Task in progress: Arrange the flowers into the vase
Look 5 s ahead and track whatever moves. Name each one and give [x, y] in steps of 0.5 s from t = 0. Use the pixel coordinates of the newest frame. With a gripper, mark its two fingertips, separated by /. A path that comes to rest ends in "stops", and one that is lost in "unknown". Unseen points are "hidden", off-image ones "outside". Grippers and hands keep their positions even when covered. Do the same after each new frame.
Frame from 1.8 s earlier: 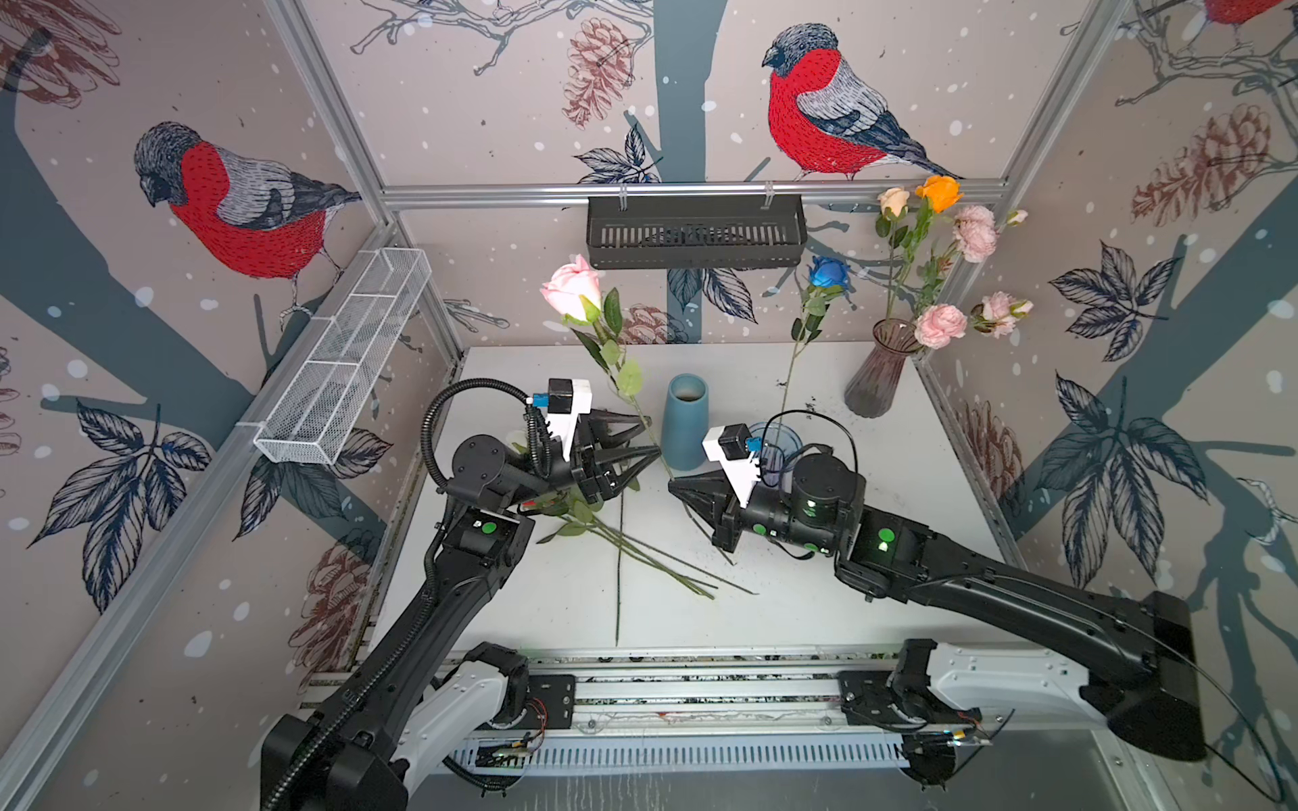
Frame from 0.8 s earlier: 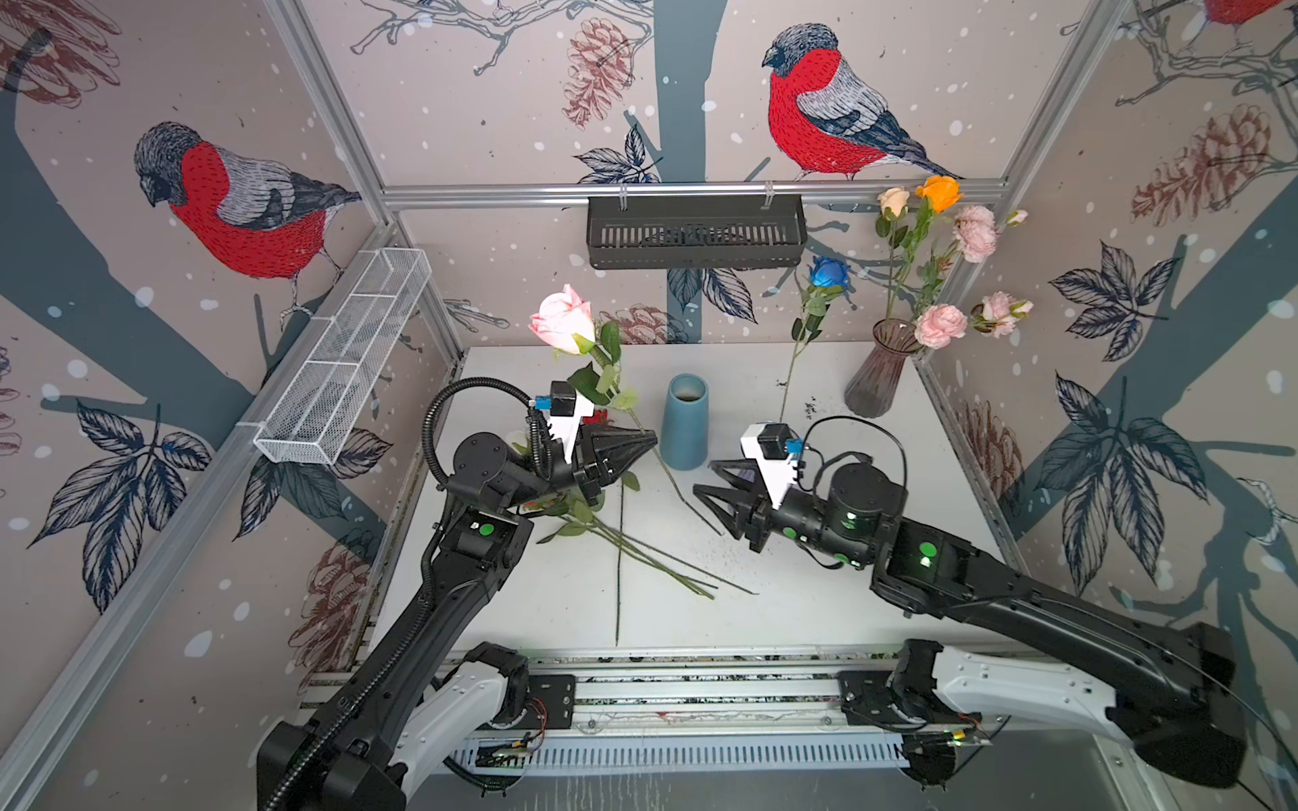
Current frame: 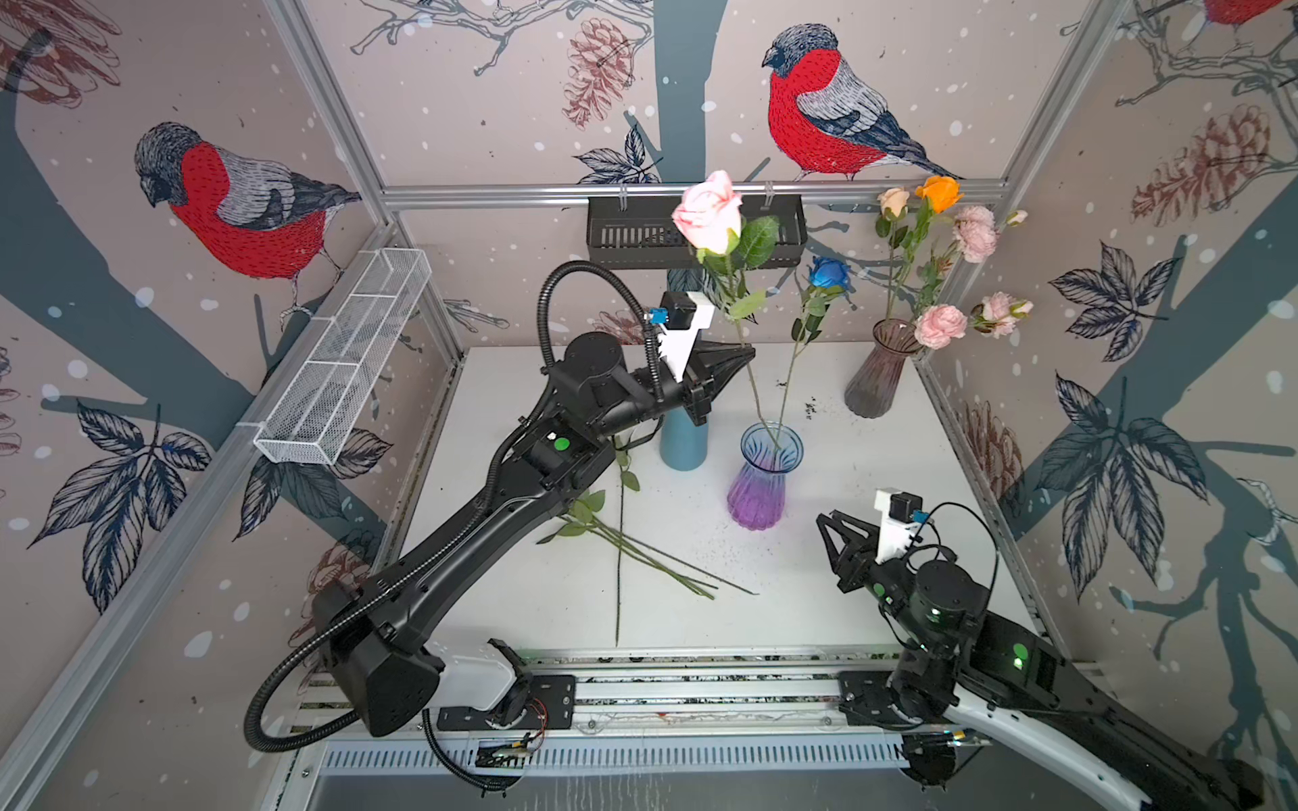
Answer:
pink rose: [738, 298] [781, 339] [783, 373] [781, 375] [780, 375] [780, 375] [782, 375] [783, 375] [755, 377] [744, 382] [734, 387]
robot's left gripper: [750, 347]/[752, 350] [775, 383]/[778, 386] [760, 384]/[784, 400] [686, 367]/[720, 392] [672, 380]/[706, 407] [657, 372]/[692, 396] [655, 369]/[687, 392] [655, 367]/[688, 390] [655, 367]/[688, 391] [653, 367]/[686, 391] [608, 371]/[648, 389]
robot's right gripper: [818, 517]/[832, 514] [821, 523]/[835, 519] [823, 523]/[836, 519] [825, 519]/[838, 516] [809, 449]/[810, 449] [769, 389]/[770, 389] [774, 394]/[775, 394] [779, 400]/[780, 400] [754, 403]/[776, 401] [755, 404]/[782, 399] [687, 527]/[705, 505]

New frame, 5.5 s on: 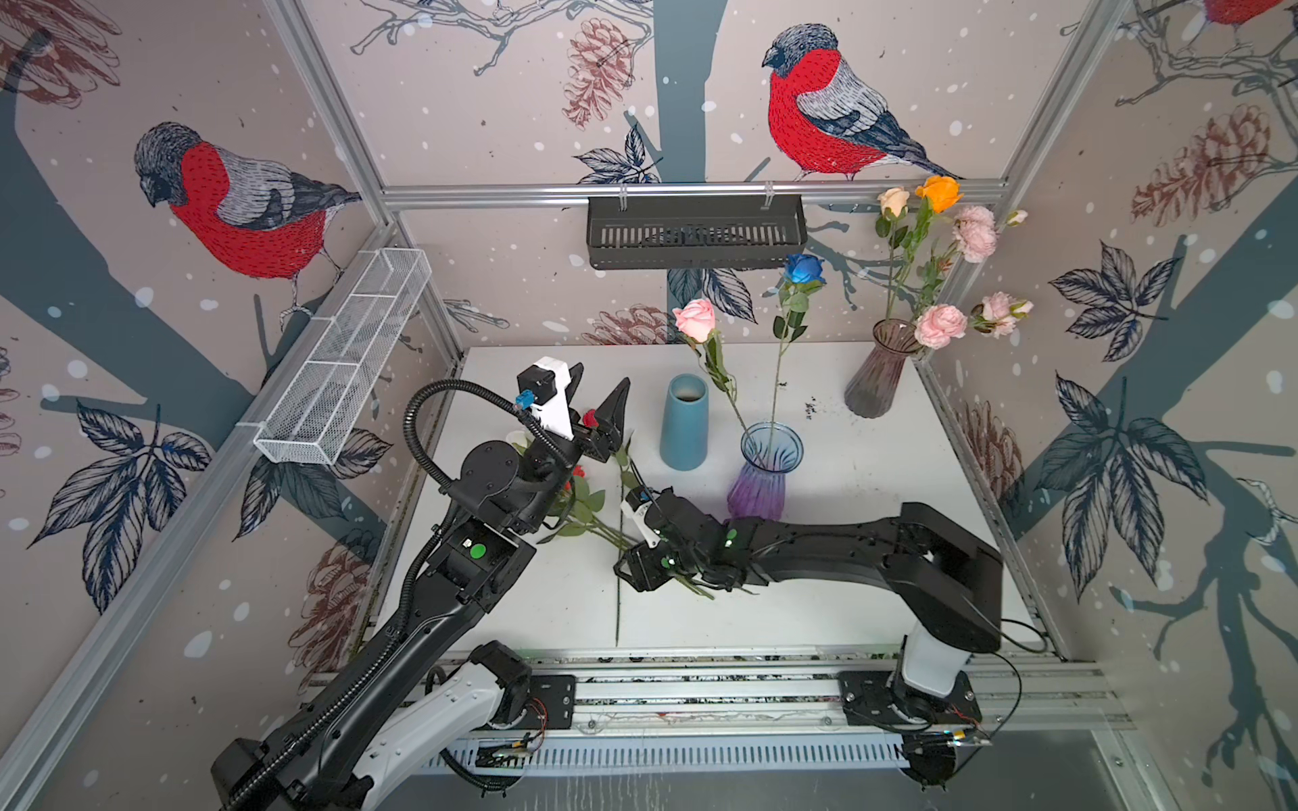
red rose with light leaves: [617, 507] [614, 503] [611, 500] [609, 497] [609, 497] [609, 497] [619, 468] [636, 419] [654, 371] [653, 359] [641, 393]
robot's left gripper: [583, 365]/[626, 380] [582, 364]/[626, 378] [581, 363]/[625, 377] [586, 362]/[630, 378] [589, 363]/[632, 378] [589, 363]/[633, 378] [590, 363]/[633, 378] [620, 374]/[658, 402] [688, 401]/[707, 449] [700, 423]/[705, 439] [696, 421]/[701, 436]
robot's right gripper: [616, 570]/[638, 557] [605, 575]/[622, 569] [614, 551]/[616, 550] [626, 524]/[638, 518] [616, 564]/[627, 558] [626, 575]/[637, 569] [633, 564]/[635, 564] [696, 484]/[698, 482] [719, 520]/[720, 517] stops

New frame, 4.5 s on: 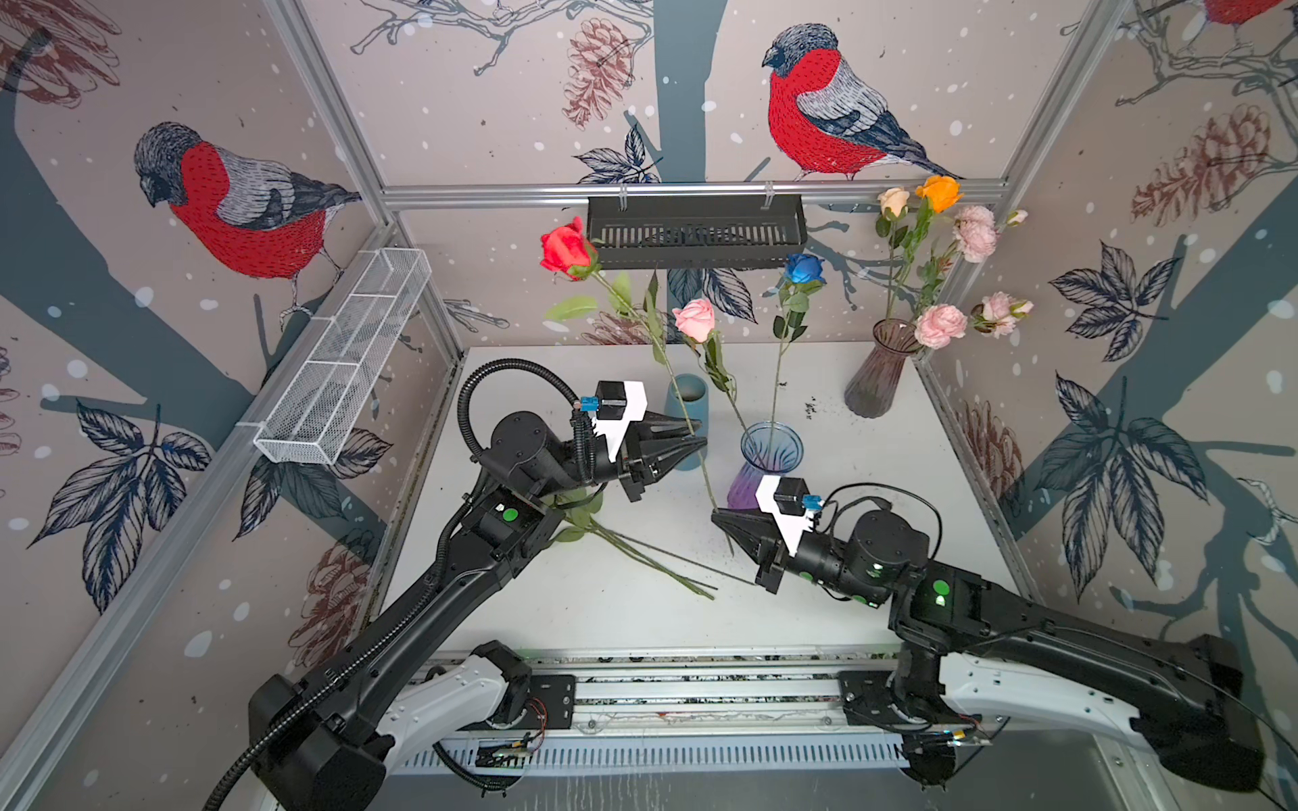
red rose with light leaves: [653, 359] [641, 393] [641, 401] [658, 344] [686, 320] [717, 305] [750, 304] [763, 352] [764, 377] [744, 377] [732, 379]
robot's left gripper: [700, 423]/[705, 439] [696, 421]/[701, 436] [698, 427]/[699, 432] [725, 395]/[727, 398] [770, 351]/[772, 354] [786, 357]/[789, 360] [780, 367]/[783, 369] [797, 386]/[799, 388] [755, 380]/[781, 400] [683, 349]/[716, 375] [578, 388]/[620, 405]
robot's right gripper: [713, 517]/[714, 514] [716, 521]/[717, 519] [730, 515]/[734, 511] [818, 476]/[846, 473] [856, 492]/[883, 494] [854, 493]/[882, 495] [854, 493]/[882, 495] [853, 494]/[881, 496] [852, 495]/[880, 496] [849, 495]/[878, 496] [721, 526]/[744, 509]

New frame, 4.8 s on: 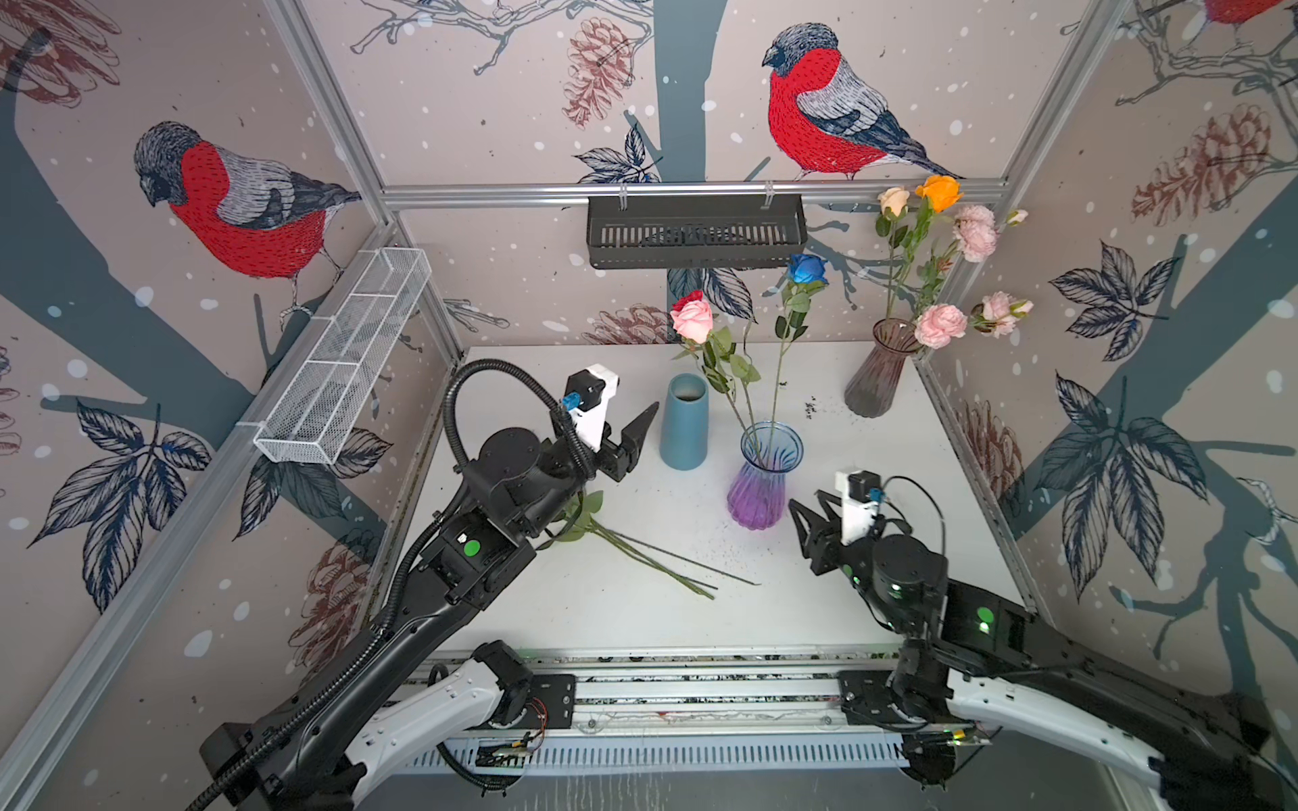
red rose with broad leaves: [619, 525] [619, 525] [619, 525] [633, 504] [656, 470] [680, 436] [686, 425] [680, 431] [675, 437] [661, 414] [704, 357]
white flower: [588, 515] [588, 515] [588, 515] [593, 511] [601, 504] [609, 497] stops
robot's left gripper: [619, 381]/[656, 404] [559, 380]/[604, 394] [554, 377]/[599, 391] [553, 375]/[598, 390] [558, 375]/[602, 390] [601, 383]/[640, 408] [675, 421]/[693, 458] [687, 431]/[700, 464] [695, 448]/[696, 451] [691, 430]/[692, 434] [748, 360]/[751, 364]
robot's right gripper: [789, 503]/[815, 495] [650, 534]/[664, 520] [629, 542]/[639, 532] [630, 537]/[633, 535] [633, 509]/[635, 507] [687, 474]/[689, 472] [719, 461]/[721, 459] [704, 470]/[706, 468] [692, 473]/[693, 470] [758, 462]/[782, 442] [829, 480]/[859, 475]

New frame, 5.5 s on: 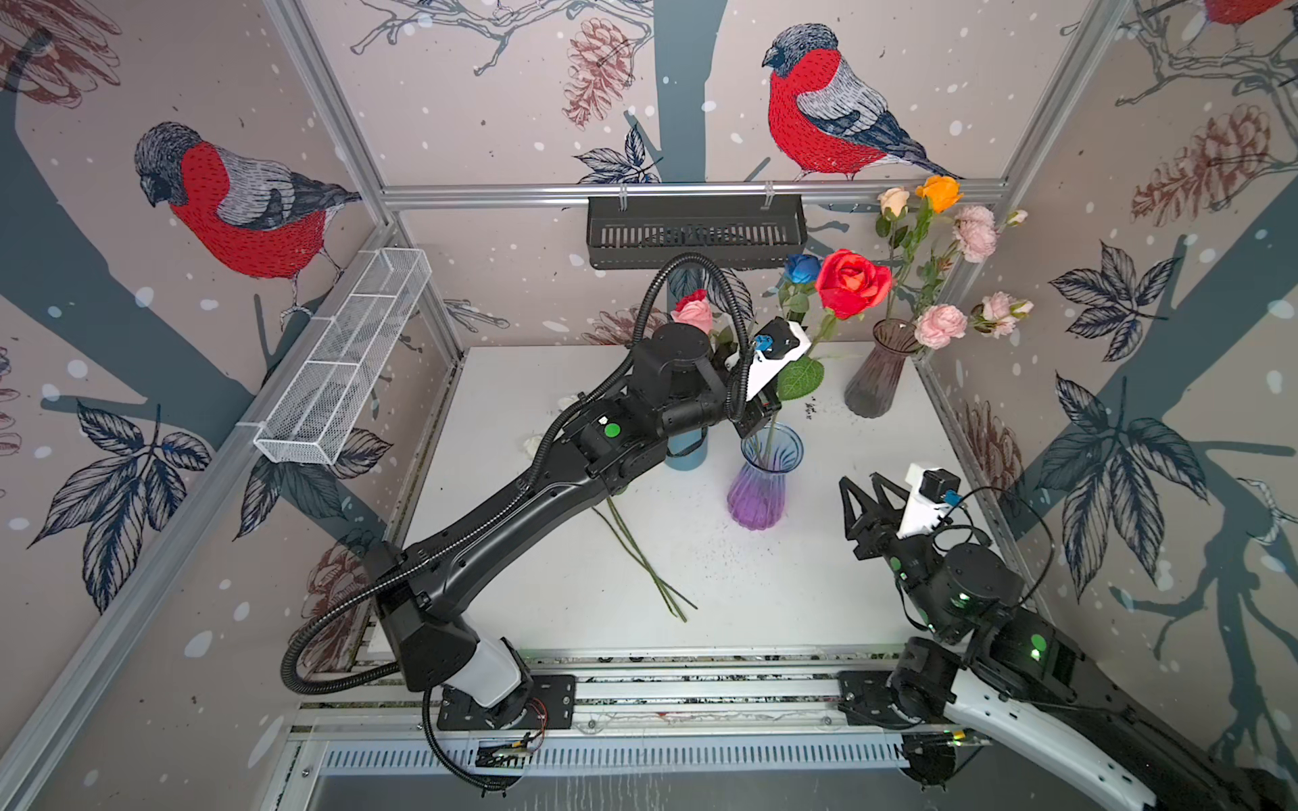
pink rose: [724, 391] [724, 391] [724, 391] [724, 391] [724, 391] [724, 391] [724, 391] [724, 390] [723, 384] [726, 368] [744, 339]
red rose with light leaves: [732, 379] [732, 379] [732, 379] [732, 379] [732, 379] [732, 379] [732, 379] [732, 378] [731, 374] [731, 360] [746, 335]
red rose with broad leaves: [809, 347] [825, 357] [813, 372] [806, 381] [807, 381] [807, 381] [807, 381] [808, 380] [807, 376] [808, 362] [819, 340]
blue rose: [783, 355] [783, 355] [779, 355] [777, 355] [777, 355] [777, 355] [777, 355] [777, 354] [777, 350] [779, 338] [795, 315]
purple-blue glass vase: [763, 478] [763, 478] [763, 478] [763, 478] [763, 478] [763, 478] [763, 478] [762, 477] [760, 471] [761, 456] [769, 429]
robot's left gripper: [799, 369]/[801, 372] [804, 384]/[806, 387] [784, 374]/[808, 408] [730, 380]/[762, 420] [625, 382]/[673, 411] [610, 373]/[662, 401] [607, 372]/[660, 400] stops
robot's right gripper: [842, 479]/[871, 476] [843, 479]/[873, 477] [845, 478]/[874, 476] [841, 477]/[871, 474] [801, 470]/[835, 462] [768, 488]/[817, 473] [749, 471]/[794, 459] [739, 483]/[783, 467] [734, 471]/[776, 454] [743, 452]/[775, 441] [751, 421]/[785, 414]

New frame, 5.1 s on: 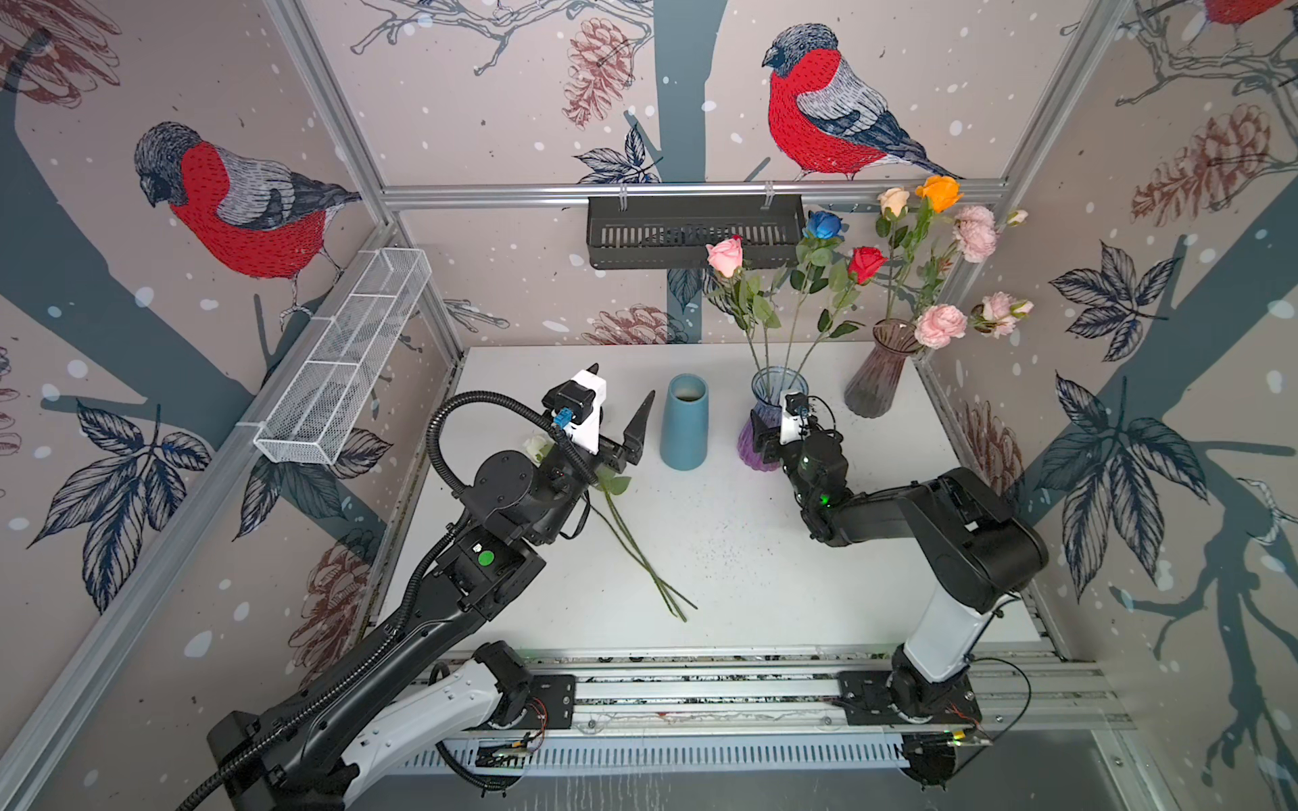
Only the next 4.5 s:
teal ceramic vase: [685, 422] [685, 422] [685, 422] [685, 422] [685, 422] [685, 422] [688, 426] [688, 444] [692, 472] [688, 510]
robot's right gripper: [754, 413]/[787, 406] [754, 398]/[787, 391] [753, 400]/[798, 389] [769, 395]/[817, 383] [685, 383]/[721, 367] [685, 381]/[707, 376] [694, 393]/[713, 388] [723, 426]/[726, 425] [728, 450]/[732, 448] [711, 488]/[715, 484]

